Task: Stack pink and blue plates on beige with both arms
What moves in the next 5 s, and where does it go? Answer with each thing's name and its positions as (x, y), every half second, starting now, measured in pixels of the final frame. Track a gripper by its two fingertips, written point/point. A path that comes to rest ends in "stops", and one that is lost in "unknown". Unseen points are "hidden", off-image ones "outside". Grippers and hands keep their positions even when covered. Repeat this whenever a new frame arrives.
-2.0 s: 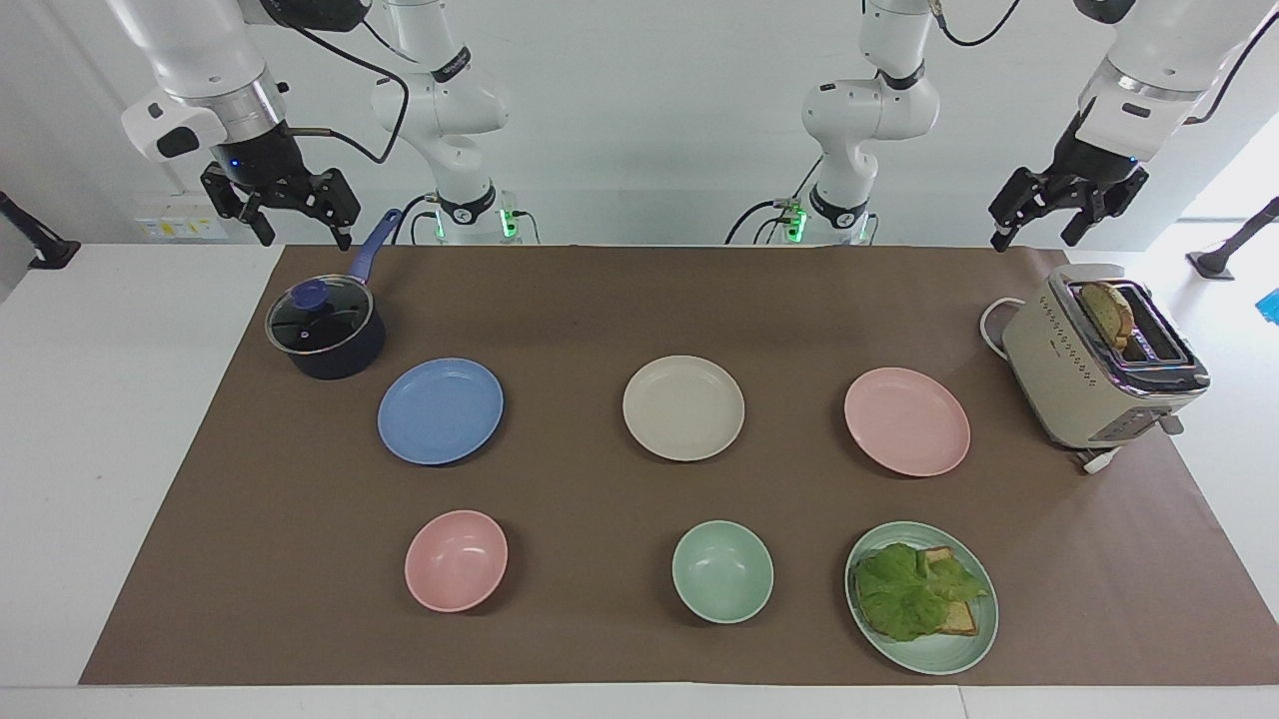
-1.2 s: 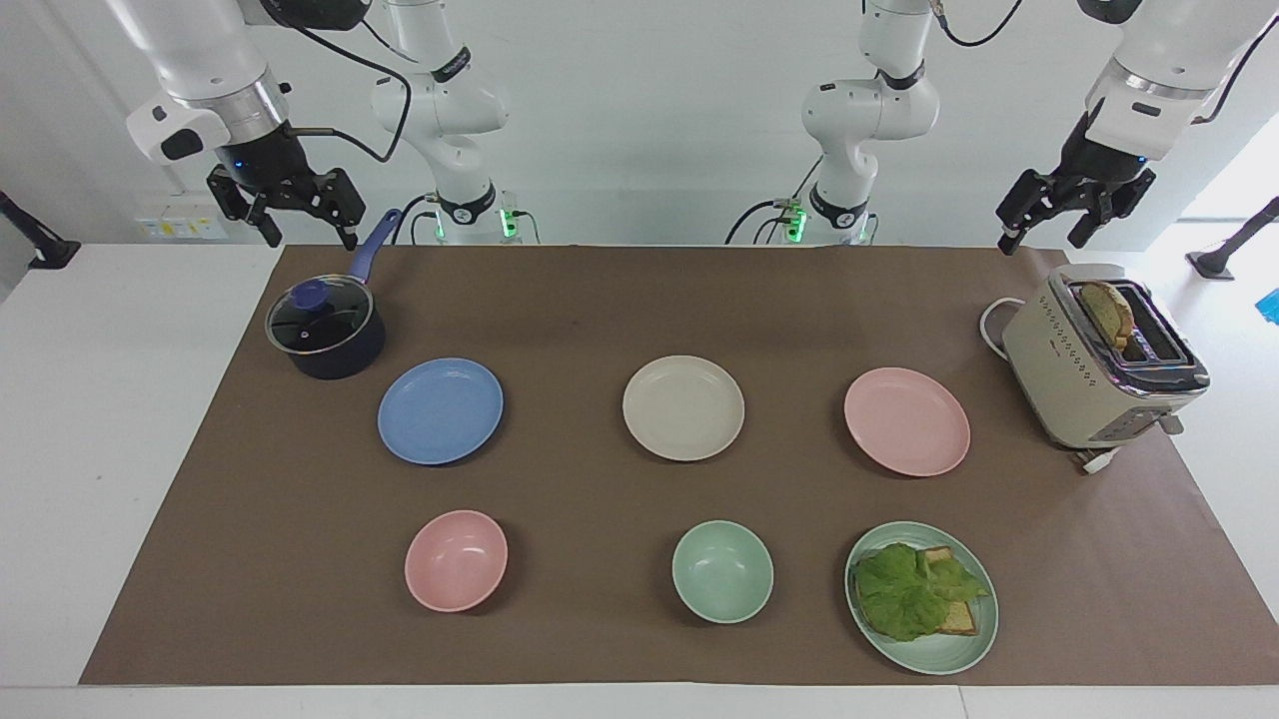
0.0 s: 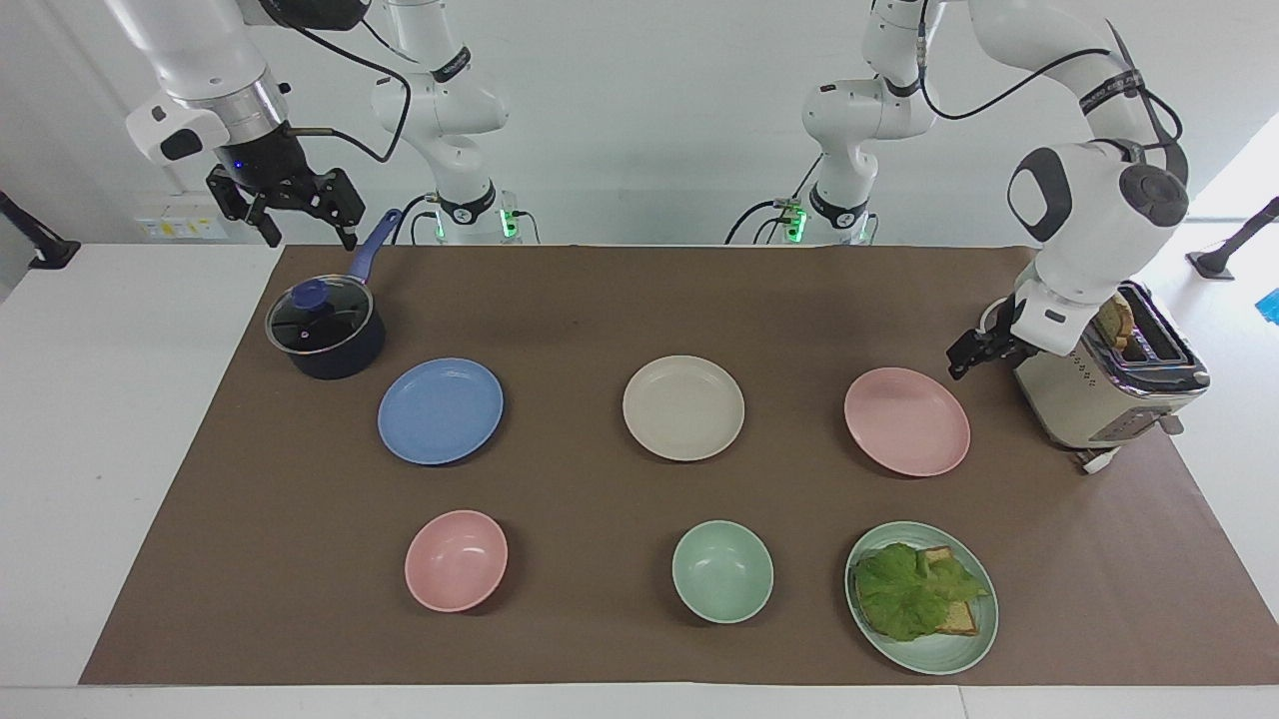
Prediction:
pink plate: (907, 421) (907, 421) (907, 421) (906, 422) (897, 423) (869, 415) (812, 395) (742, 379) (688, 384) (673, 389) (680, 397)
robot's left gripper: (958, 375)/(1010, 364) (951, 423)/(999, 411) (940, 420)/(986, 408) (946, 418)/(963, 413) (954, 412)/(957, 411) (927, 402)/(929, 401) (876, 387)/(879, 387) (802, 377)/(805, 377) (746, 383)/(749, 384) (727, 386)/(729, 386) (738, 391)/(741, 391)
robot's right gripper: (278, 242)/(349, 245) (278, 242)/(349, 245) (278, 241)/(349, 245) (278, 241)/(349, 245) (278, 241)/(349, 245) (278, 241)/(349, 245) (277, 241)/(348, 245) (275, 245)/(346, 249) (288, 285)/(355, 289) (311, 334)/(374, 336) (335, 375)/(394, 375)

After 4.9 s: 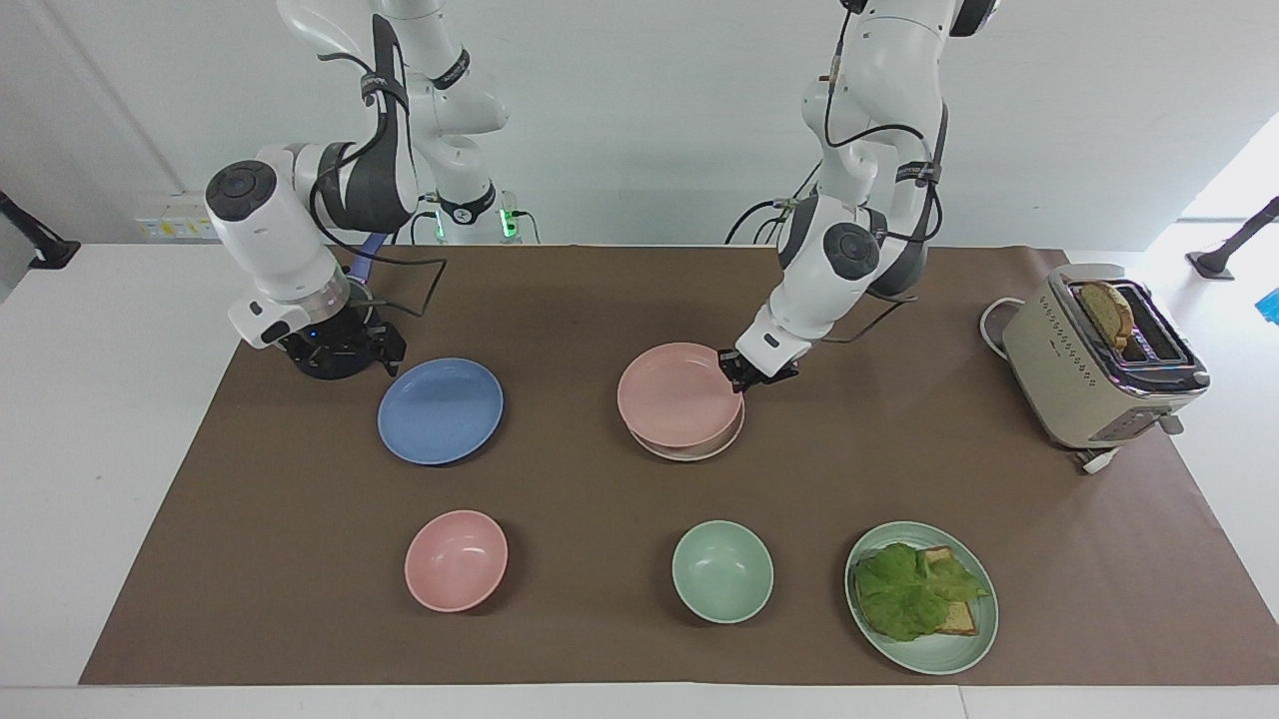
blue plate: (440, 409) (440, 409) (440, 409) (444, 409) (449, 396) (510, 363) (622, 369) (670, 376) (685, 388) (683, 396) (683, 400)
robot's left gripper: (735, 390)/(738, 390) (728, 390)/(756, 392) (753, 397)/(803, 398) (893, 394)/(948, 393) (984, 346)/(1046, 342) (1008, 274)/(1078, 269) (1011, 251)/(1081, 246) stops
robot's right gripper: (331, 371)/(391, 371) (361, 409)/(416, 404) (358, 424)/(410, 419) (380, 426)/(393, 424) (385, 401)/(388, 400) (440, 365)/(443, 364) (566, 363)/(568, 363) (622, 377)/(625, 377) (625, 390)/(627, 389) (623, 396)/(626, 396) (611, 400)/(640, 397)

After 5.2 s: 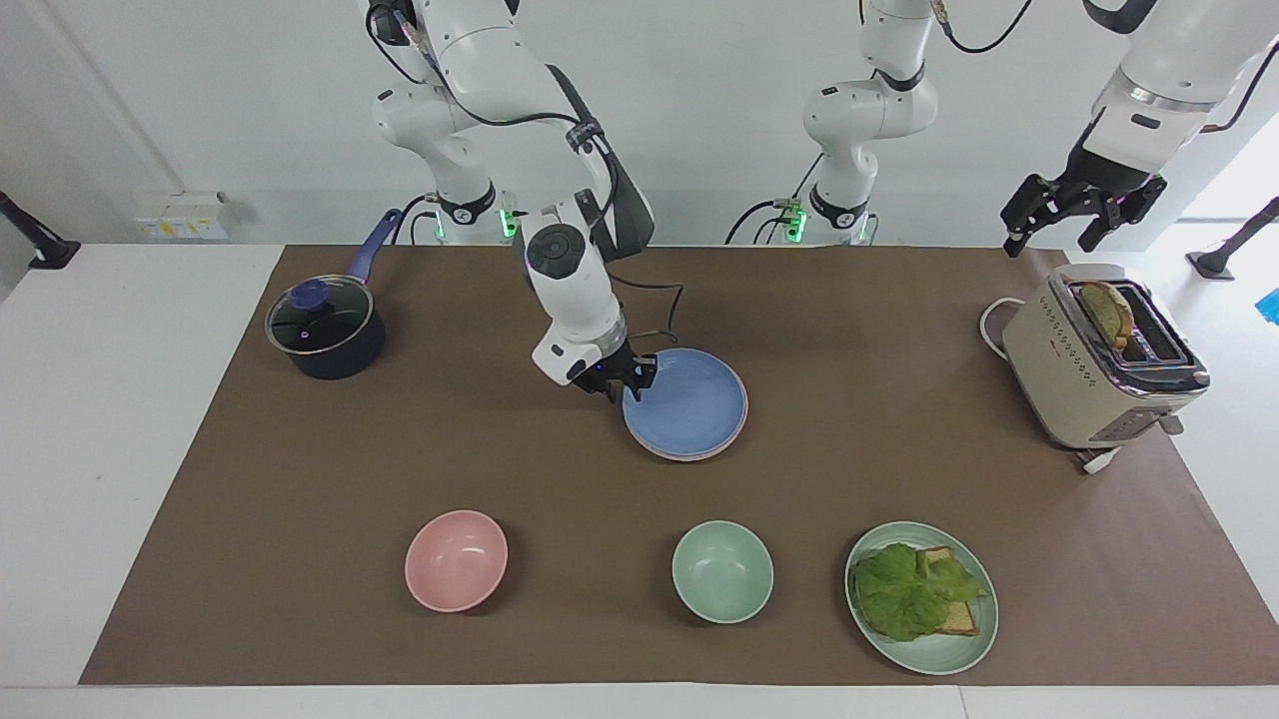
robot's right gripper: (595, 402)/(640, 398) (488, 389)/(550, 388) (394, 314)/(460, 318) (317, 287)/(382, 293) (273, 239)/(344, 245) (286, 229)/(357, 234) stops

